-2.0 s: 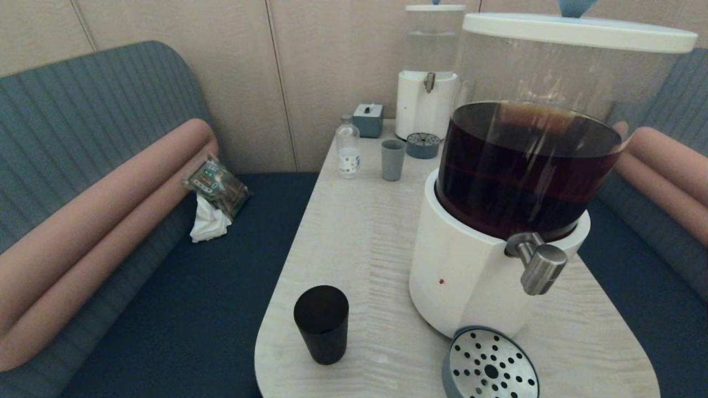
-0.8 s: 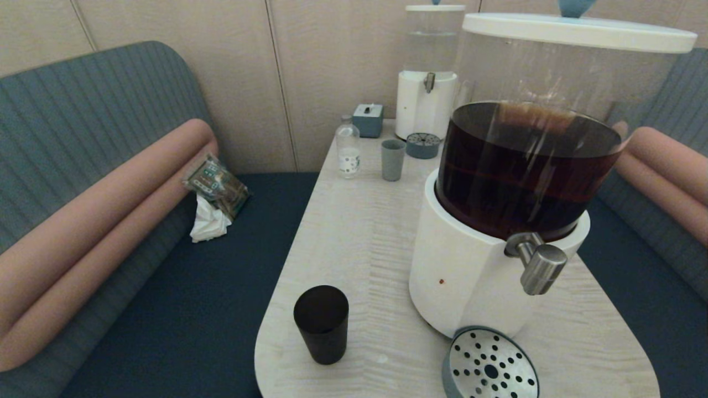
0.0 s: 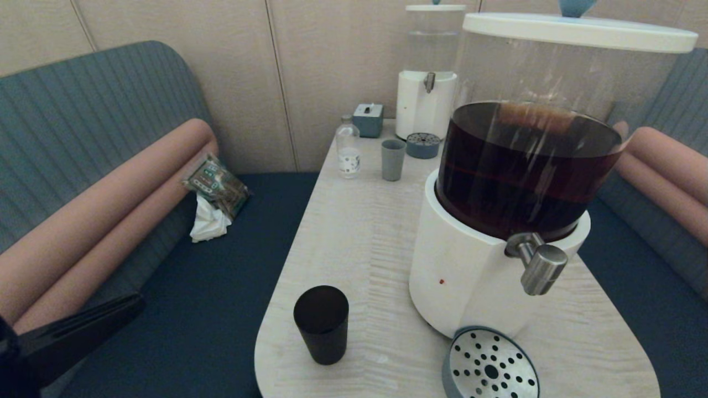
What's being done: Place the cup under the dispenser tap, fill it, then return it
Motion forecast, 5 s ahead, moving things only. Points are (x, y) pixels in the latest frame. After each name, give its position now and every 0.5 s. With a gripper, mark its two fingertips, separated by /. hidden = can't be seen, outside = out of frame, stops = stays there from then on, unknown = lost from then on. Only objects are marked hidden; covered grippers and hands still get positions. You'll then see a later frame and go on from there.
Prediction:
robot's left gripper: (137, 294)/(138, 295) (188, 292)/(189, 292) (188, 322)/(189, 323) (190, 326)/(190, 327) (205, 342)/(206, 343) (225, 311)/(225, 312) (243, 305)/(251, 344) (243, 315)/(243, 374) (253, 304)/(255, 363) (276, 308)/(275, 370) (289, 315)/(289, 373)

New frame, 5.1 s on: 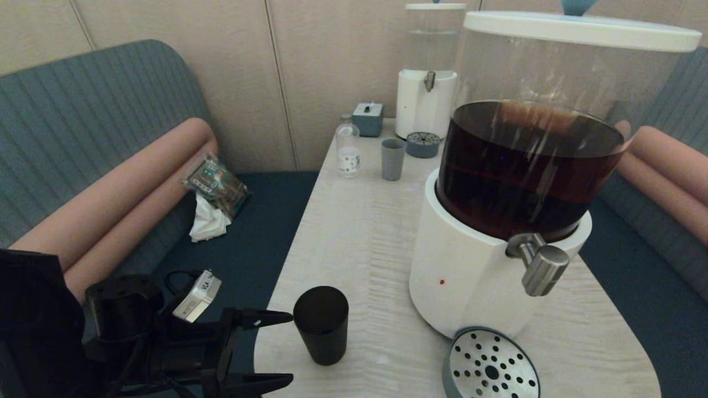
black cup: (322, 324) (324, 325) (325, 325) (326, 326) (326, 326) (330, 328) (333, 329) (340, 330) (401, 329) (442, 331) (460, 338)
robot's left gripper: (291, 314)/(291, 372) (309, 309)/(311, 365) (319, 304)/(325, 356) (329, 303)/(336, 353) (334, 307)/(341, 359) (334, 309)/(341, 353) (335, 317)/(340, 346) (350, 318)/(356, 355) (410, 308)/(424, 350) (446, 321)/(463, 364) (464, 322)/(483, 362)

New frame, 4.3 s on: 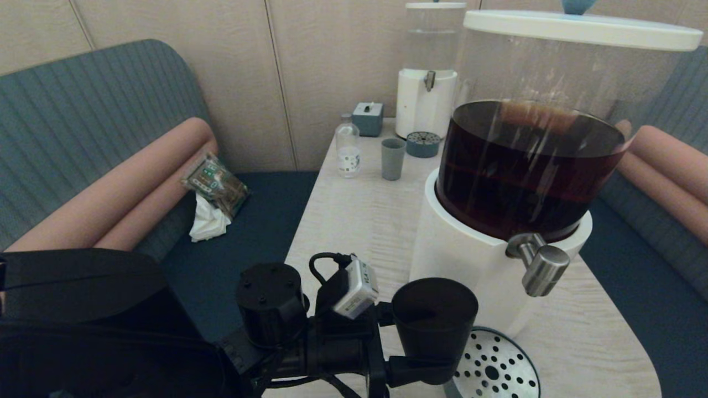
black cup: (434, 328) (452, 335) (470, 342) (486, 348) (495, 352) (503, 355) stops
robot's left gripper: (433, 312)/(450, 354) (459, 325)/(477, 367) (471, 323)/(490, 363) (481, 327)/(500, 368) (490, 333)/(510, 374) (491, 338)/(512, 379) (488, 332)/(517, 386) (487, 325)/(523, 392) (486, 323)/(524, 395) (484, 323)/outside (481, 325)/outside

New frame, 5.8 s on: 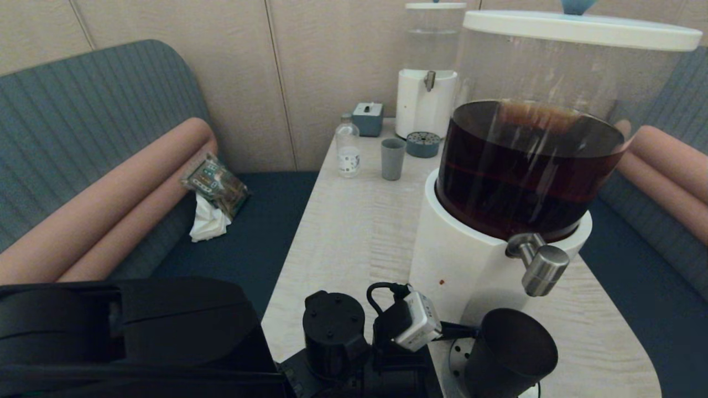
robot's left gripper: (472, 328)/outside (462, 327)/outside (453, 328)/outside (433, 323)/outside (364, 274)/(399, 342) (266, 224)/(300, 276) (219, 193)/(234, 206) (86, 120)/(87, 120) outside outside outside

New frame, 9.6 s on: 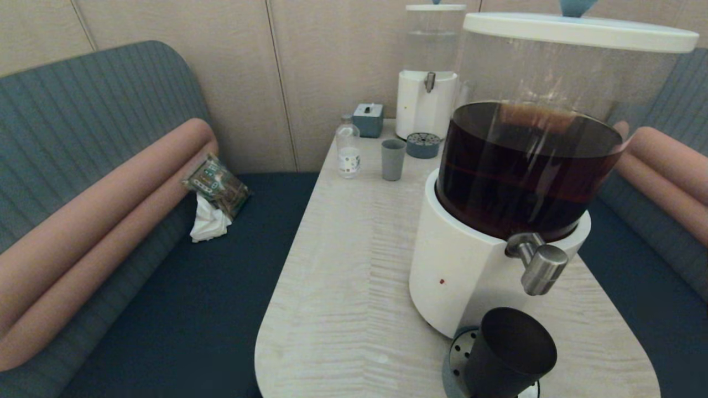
robot's right gripper: outside (692, 252)/(693, 252) (653, 268)/(653, 268) (601, 253)/(602, 252) (568, 245)/(569, 245) (561, 248)/(561, 247) (551, 246)/(552, 245) (542, 246)/(542, 245) (534, 248)/(534, 247) stops

